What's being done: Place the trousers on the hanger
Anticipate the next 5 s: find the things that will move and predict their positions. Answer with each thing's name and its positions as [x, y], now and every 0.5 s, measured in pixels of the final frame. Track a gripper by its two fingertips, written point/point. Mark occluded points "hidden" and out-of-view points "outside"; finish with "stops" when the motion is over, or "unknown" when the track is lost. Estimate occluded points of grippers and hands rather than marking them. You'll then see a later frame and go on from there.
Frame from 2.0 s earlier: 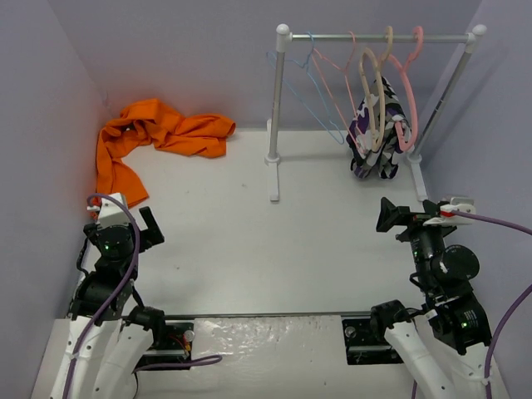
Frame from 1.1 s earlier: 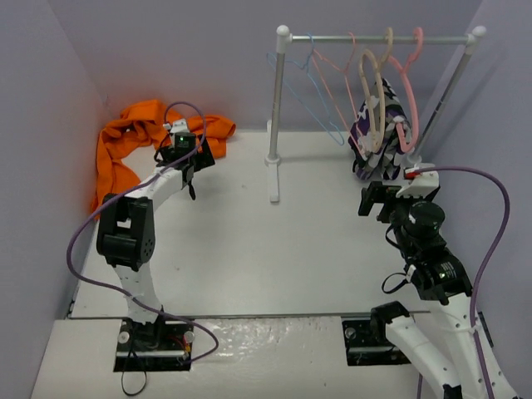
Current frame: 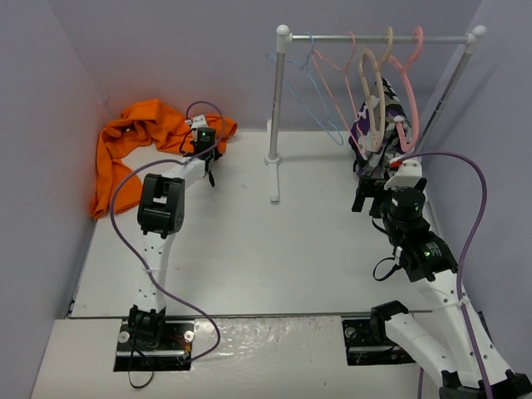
orange trousers: [150, 145] [162, 157] [175, 184] [175, 194] [173, 199] [174, 199] [175, 199] [175, 199] [175, 199] [175, 199] [185, 192]
robot's left gripper: [214, 152]/[214, 152] [213, 137]/[214, 137] [199, 243]/[199, 242] [193, 267]/[199, 266] [180, 259]/[206, 252] [182, 272]/[208, 267] [180, 276]/[208, 270] [180, 278]/[208, 271] [180, 278]/[208, 272] [180, 278]/[208, 271] [179, 274]/[207, 267]
robot's right gripper: [357, 189]/[391, 191] [337, 191]/[368, 188] [296, 225]/[320, 220] [260, 230]/[282, 228] [250, 217]/[266, 213] [253, 214]/[268, 209] [250, 199]/[264, 190] [257, 202]/[267, 195] [255, 204]/[262, 199] [258, 205]/[259, 204] [251, 160]/[253, 159]

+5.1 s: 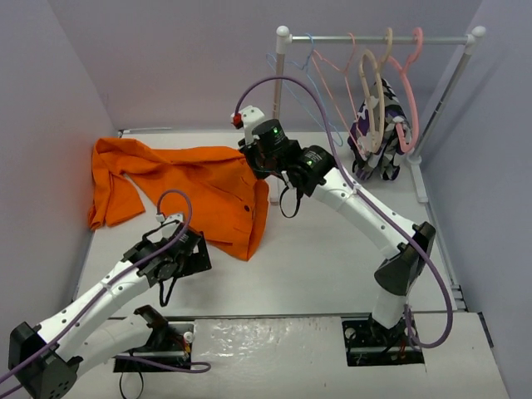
orange trousers: [186, 190] [216, 194] [270, 232] [286, 249] [284, 251] [284, 251] [284, 251] [284, 251] [281, 248] [269, 228] [266, 219]
robot's left gripper: [178, 270]/[206, 263] [153, 216]/[184, 208] [159, 203]/[192, 200] [159, 219]/[187, 212] [152, 213]/[176, 201] [131, 199]/[150, 185] [129, 194]/[144, 182] [133, 190]/[133, 190] [116, 186]/[116, 186] [74, 174]/[74, 174] [44, 182]/[44, 182]
robot's right gripper: [251, 162]/[252, 161] [280, 147]/[283, 146] [340, 176]/[343, 174] [368, 193]/[370, 193] [364, 196]/[366, 195] [356, 200]/[358, 199] [353, 201]/[355, 201] [352, 200]/[354, 200] [367, 197]/[369, 197] [399, 186]/[401, 186] [441, 187]/[443, 188]

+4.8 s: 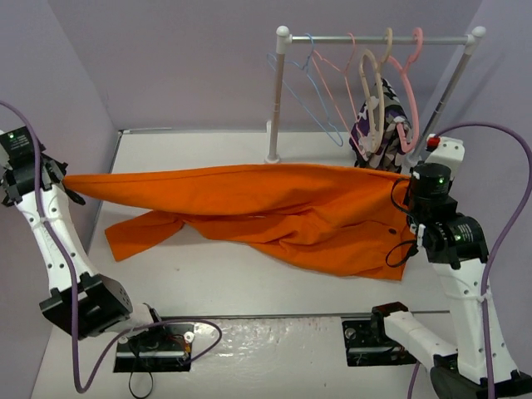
orange trousers: [264, 215] [269, 226] [277, 232] [281, 222] [287, 215] [291, 213] [291, 213] [291, 213] [291, 214] [289, 215] [287, 217]
thick pink plastic hanger: [406, 93] [406, 93] [406, 93] [405, 92] [404, 90] [402, 91] [395, 93] [391, 94] [392, 93] [394, 92] [395, 90]
robot's left gripper: [50, 176]/[50, 176] [47, 190]/[47, 190] [89, 192]/[89, 192] [104, 191]/[105, 191] [127, 171]/[127, 171] [119, 171]/[135, 158] [144, 241]/[161, 229] [153, 247]/[166, 237] [156, 227]/[156, 227] [123, 214]/[123, 214] [117, 222]/[117, 222]
robot's right gripper: [422, 185]/[424, 186] [454, 191]/[456, 192] [422, 187]/[424, 188] [424, 180]/[426, 181] [423, 166]/[425, 167] [412, 157]/[432, 168] [365, 197]/[387, 209] [350, 206]/[373, 216] [347, 209]/[370, 218] [342, 214]/[365, 223] [334, 220]/[356, 227]

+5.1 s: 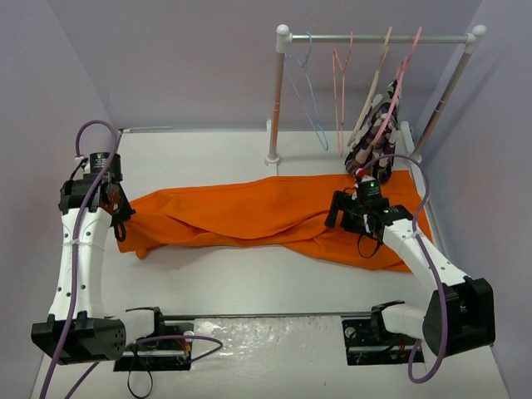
orange trousers: [287, 218] [287, 218] [284, 217] [286, 209] [288, 208] [288, 207] [288, 207] [287, 207] [285, 207] [277, 212] [271, 217]
robot's left gripper: [119, 222]/[119, 222] [118, 226]/[118, 226] [110, 236]/[110, 236] [124, 202]/[124, 202] [130, 187]/[150, 180] [105, 229]/[120, 213] [128, 244]/[137, 231] [133, 236]/[133, 235] [117, 210]/[118, 209] [101, 218]/[102, 216] [94, 250]/[95, 249]
robot's right gripper: [326, 223]/[349, 229] [330, 226]/[338, 227] [342, 209]/[342, 209] [340, 198]/[340, 198] [330, 194]/[349, 198] [332, 188]/[356, 194] [326, 198]/[350, 203] [326, 199]/[350, 204] [328, 199]/[351, 204] [352, 215]/[374, 227] [365, 225]/[385, 241]

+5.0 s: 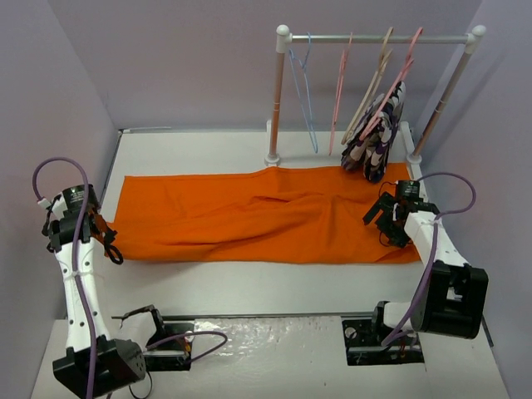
orange trousers: [271, 216] [267, 222] [266, 225] [266, 227] [259, 233] stops
robot's left gripper: [99, 248]/[100, 247] [91, 244]/[92, 243] [98, 255]/[99, 254] [111, 264]/[112, 263] [112, 266]/[129, 245] [149, 269]/[164, 252] [140, 263]/[153, 245] [137, 214]/[152, 198] [150, 198]/[163, 185] [152, 192]/[166, 179] [154, 192]/[167, 179]
robot's right gripper: [366, 225]/[386, 240] [347, 222]/[366, 232] [350, 244]/[368, 257] [367, 239]/[384, 256] [353, 228]/[373, 241] [334, 246]/[356, 255] [323, 254]/[347, 262] [335, 229]/[358, 240] [358, 231]/[379, 246] [376, 229]/[392, 248] [389, 194]/[401, 205]

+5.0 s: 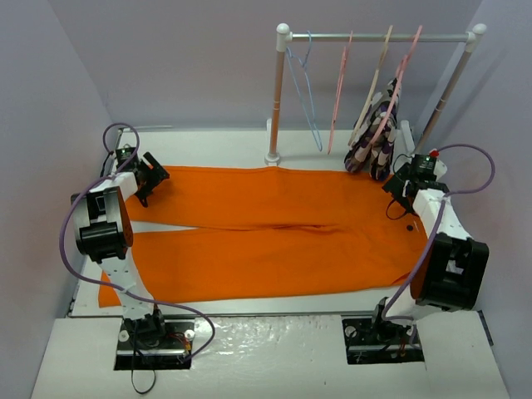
orange trousers: [261, 235] [261, 235] [263, 231] [263, 231] [263, 231] [263, 226] [263, 219] stops
robot's left gripper: [154, 192]/[167, 179] [153, 192]/[167, 179] [154, 184]/[167, 172] [147, 193]/[164, 177] [149, 265]/[169, 247] [150, 267]/[168, 247] [148, 241]/[165, 223] [131, 229]/[150, 208] [125, 279]/[140, 254] [126, 277]/[137, 258] [132, 261]/[132, 261]
robot's right gripper: [387, 193]/[399, 203] [377, 197]/[388, 205] [381, 185]/[392, 193] [382, 186]/[399, 199] [371, 231]/[388, 248] [371, 230]/[387, 249] [372, 220]/[387, 239] [379, 211]/[398, 230] [372, 218]/[393, 238] [366, 219]/[388, 237] [374, 224]/[395, 244]

